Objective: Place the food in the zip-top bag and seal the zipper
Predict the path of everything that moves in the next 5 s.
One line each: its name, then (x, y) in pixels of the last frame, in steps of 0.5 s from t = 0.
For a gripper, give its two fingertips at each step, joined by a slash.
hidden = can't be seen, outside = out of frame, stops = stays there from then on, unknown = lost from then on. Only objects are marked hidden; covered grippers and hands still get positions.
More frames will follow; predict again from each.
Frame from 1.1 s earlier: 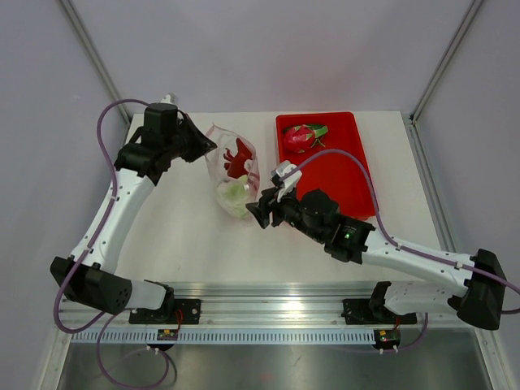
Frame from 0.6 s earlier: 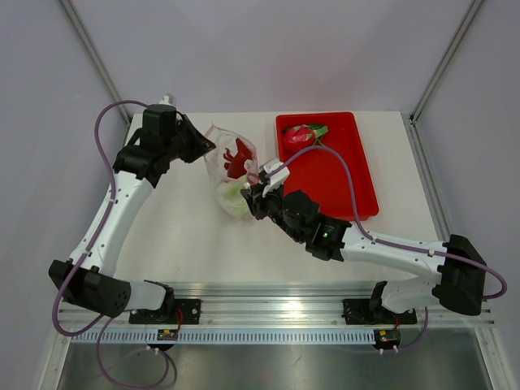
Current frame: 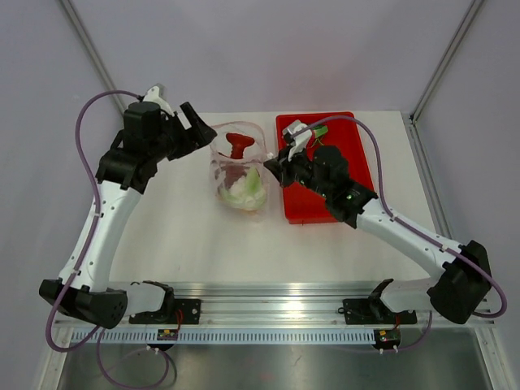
clear zip-top bag: (240, 168) (251, 174) (253, 185) (254, 189) (254, 191) (251, 190) (233, 180) (232, 183) (233, 186) stops
red toy lobster: (236, 160) (248, 162) (253, 170) (252, 176) (250, 180) (246, 188) (227, 185) (223, 189) (219, 192) stops
white and green toy cauliflower: (245, 191) (258, 199) (258, 208) (262, 214) (264, 215) (265, 217) (250, 194) (249, 189) (251, 193) stops
small orange toy food: (251, 210) (264, 219) (261, 227) (266, 230) (268, 231) hidden (234, 210) (236, 207) (237, 211) stops
robot's left gripper: (191, 143)/(215, 132) (220, 123)/(236, 142) (260, 145)/(261, 171) (228, 127)/(243, 147) (234, 136)/(247, 153) (233, 154)/(233, 154) (193, 139)/(212, 157) (240, 151)/(250, 176) (257, 151)/(264, 174) (263, 162)/(265, 171) (265, 166)/(266, 170)
robot's right gripper: (265, 163)/(265, 163) (263, 168)/(263, 168) (267, 182)/(267, 182) (280, 190)/(280, 190) (280, 190)/(280, 190) (276, 180)/(276, 180) (261, 159)/(261, 159) (257, 165)/(257, 165) (257, 168)/(257, 168) stops

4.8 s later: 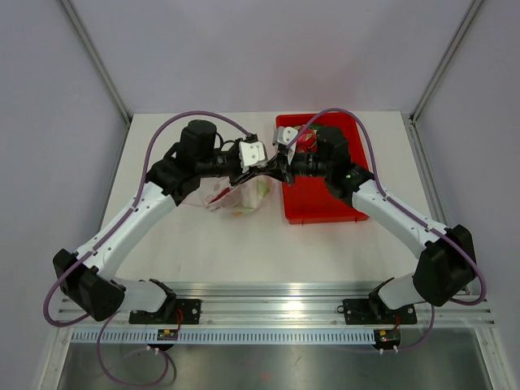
clear zip-top bag: (234, 188) (232, 188) (236, 187) (243, 181) (245, 172) (244, 168) (240, 161) (225, 131) (220, 175) (219, 180) (219, 180)
red toy lobster: (221, 194) (220, 195) (226, 191) (231, 182) (234, 173) (234, 170) (230, 165) (212, 133) (207, 172) (204, 178) (204, 178)
white and green toy cauliflower: (252, 193) (252, 193) (254, 192) (257, 188) (259, 184) (260, 181) (257, 175) (237, 145) (234, 166) stops
small orange toy food: (237, 212) (237, 212) (238, 210) (239, 206) (240, 201) (242, 198) (241, 194) (218, 158) (226, 150) stops
robot's left gripper: (265, 163)/(267, 172) (265, 167)/(266, 170) (252, 167)/(252, 169) (221, 168)/(222, 170) (205, 164)/(206, 166) (200, 158)/(201, 159) (195, 145)/(197, 146) (184, 103)/(186, 104) (173, 120)/(197, 134) (170, 137)/(196, 138) (186, 180)/(212, 176)
robot's right gripper: (258, 170)/(258, 170) (259, 170)/(259, 170) (264, 164)/(264, 164) (272, 154)/(272, 154) (283, 145)/(283, 145) (283, 141)/(283, 141) (278, 132)/(278, 132) (263, 108)/(263, 108) (258, 179)/(267, 168) (297, 161)/(324, 156) (334, 186)/(363, 192)

